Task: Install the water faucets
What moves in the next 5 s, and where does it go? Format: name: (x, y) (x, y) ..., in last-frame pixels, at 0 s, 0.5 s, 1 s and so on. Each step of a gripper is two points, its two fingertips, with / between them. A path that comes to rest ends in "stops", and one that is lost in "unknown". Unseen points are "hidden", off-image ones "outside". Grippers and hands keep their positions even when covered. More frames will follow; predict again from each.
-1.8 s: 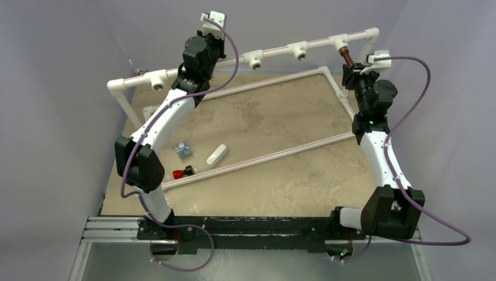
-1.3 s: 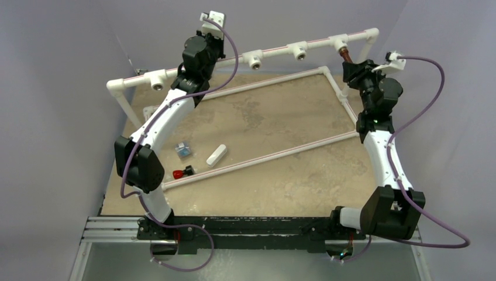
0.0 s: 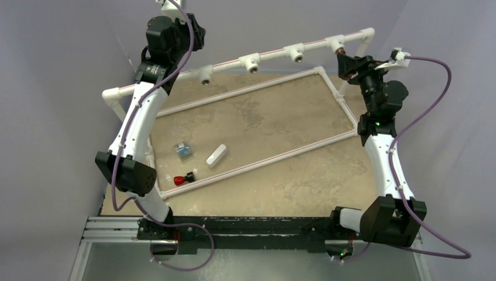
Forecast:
brown faucet: (345, 64) (346, 64) (346, 63) (345, 63) (343, 63) (340, 63) (339, 64) (338, 64) (337, 64) (336, 67) (334, 68)
white PVC pipe frame: (242, 107) (242, 107) (242, 107) (241, 107) (240, 107) (236, 110) (235, 113) (234, 113) stops
robot's left gripper: (197, 29)/(204, 29) (193, 29)/(202, 29) (203, 46)/(212, 47) (207, 59)/(216, 61) (209, 62)/(219, 64) (214, 64)/(224, 68) (213, 67)/(224, 70) (214, 65)/(223, 67) (212, 57)/(222, 58) stops
robot's right gripper: (340, 53)/(354, 56) (345, 59)/(369, 53) (341, 66)/(359, 61) (342, 65)/(349, 63) (340, 63)/(346, 62) (339, 61)/(345, 62) (333, 64)/(346, 63) (333, 60)/(350, 56) (336, 61)/(341, 59) (333, 62)/(339, 58) (339, 63)/(344, 59)

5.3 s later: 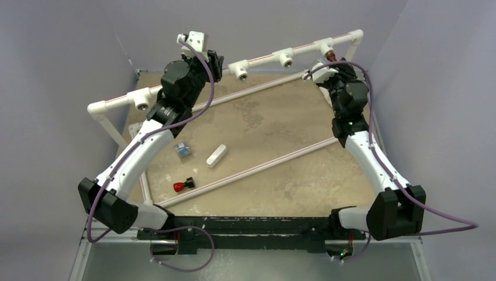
robot's left gripper: (212, 55)/(223, 57) (212, 55)/(223, 58) (213, 55)/(223, 58) (213, 56)/(223, 58) (213, 56)/(224, 59) (214, 57)/(225, 59) (226, 62)/(236, 65) (227, 64)/(238, 66) (218, 64)/(231, 65) stops
robot's right gripper: (336, 62)/(342, 58) (330, 64)/(336, 63) (324, 62)/(328, 64) (324, 57)/(328, 65) (328, 65)/(338, 72) (351, 65)/(371, 69) (323, 80)/(344, 66) (336, 93)/(347, 75) (335, 81)/(339, 63) (332, 74)/(334, 65) (336, 67)/(337, 66)

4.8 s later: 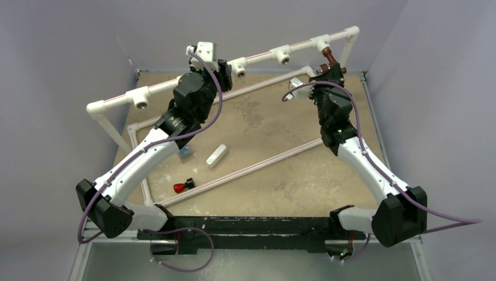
brown faucet: (331, 64) (330, 64) (328, 62) (325, 61) (322, 66) (328, 82) (333, 87) (333, 88) (332, 88) (332, 88) hidden
white PVC pipe frame: (229, 109) (229, 109) (226, 109) (221, 108) (216, 109) (227, 109) (236, 105) stops
red and black faucet: (184, 186) (184, 186) (184, 183) (182, 179) (181, 177) (180, 164) (180, 154) stops
robot's left gripper: (216, 65)/(230, 66) (216, 65)/(230, 66) (215, 63)/(231, 66) (226, 87)/(235, 90) (216, 110)/(218, 110) (211, 96)/(211, 96) (215, 89)/(216, 89) (210, 101)/(212, 101) (214, 112)/(217, 113) stops
robot's right gripper: (335, 67)/(336, 65) (335, 69)/(336, 68) (329, 68)/(333, 66) (327, 66)/(331, 66) (322, 74)/(325, 75) (328, 90)/(330, 90) (334, 94)/(336, 95) (330, 81)/(344, 84) (339, 79)/(351, 84) (341, 81)/(354, 87) (343, 63)/(364, 61)

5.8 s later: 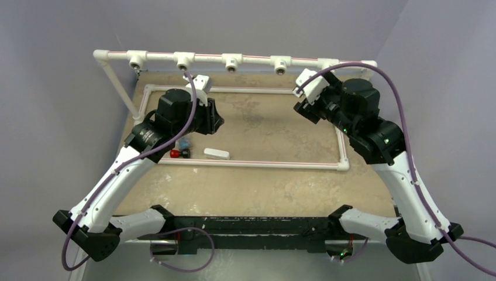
brown faucet: hidden hidden hidden (334, 88) (333, 82) (331, 76) (330, 69) stops
white PVC pipe frame: (236, 105) (236, 105) (236, 105) (236, 105) (237, 101) (237, 98) (237, 94) (238, 94) (239, 93) (237, 95) (233, 99)
robot's left gripper: (217, 118)/(223, 119) (220, 113)/(227, 115) (219, 57)/(228, 60) (203, 41)/(211, 42) (200, 39)/(208, 40) (200, 44)/(207, 44) (202, 86)/(207, 86) (199, 46)/(200, 46) (199, 20)/(200, 20) (190, 24)/(191, 24) (184, 38)/(185, 38)
robot's right gripper: (305, 100)/(321, 80) (323, 109)/(334, 88) (327, 104)/(334, 84) (337, 91)/(340, 86) (336, 90)/(341, 85) (332, 78)/(339, 75) (327, 73)/(334, 72) (329, 70)/(334, 70) (328, 70)/(333, 71) stops

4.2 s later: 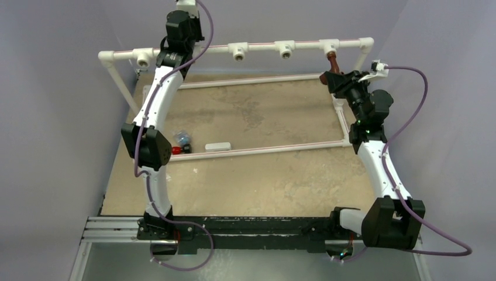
white PVC pipe frame: (239, 93) (235, 97) (230, 101) (227, 105) stops
red and black faucet: (181, 149) (181, 156) (180, 164) (180, 170) stops
robot's left gripper: (195, 22)/(196, 22) (187, 30)/(188, 30) (180, 43)/(181, 43) (176, 46)/(177, 46) (171, 45)/(177, 45) (170, 46)/(176, 46) (168, 49)/(174, 48) stops
robot's right gripper: (328, 71)/(333, 72) (328, 71)/(332, 72) (323, 68)/(325, 70) (320, 67)/(325, 73) (331, 71)/(349, 75) (317, 75)/(342, 62) (334, 93)/(345, 75) (333, 78)/(339, 63) (332, 66)/(335, 62) (328, 67)/(333, 64) (324, 64)/(331, 64)

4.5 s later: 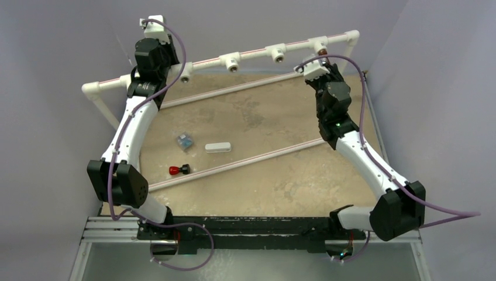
robot's right gripper: (327, 66)/(333, 64) (323, 64)/(329, 64) (321, 62)/(325, 64) (317, 62)/(318, 66) (318, 59)/(321, 73) (328, 75)/(347, 83) (320, 81)/(349, 69) (327, 98)/(344, 81) (329, 84)/(341, 70) (327, 69)/(337, 58) (326, 67)/(331, 64)

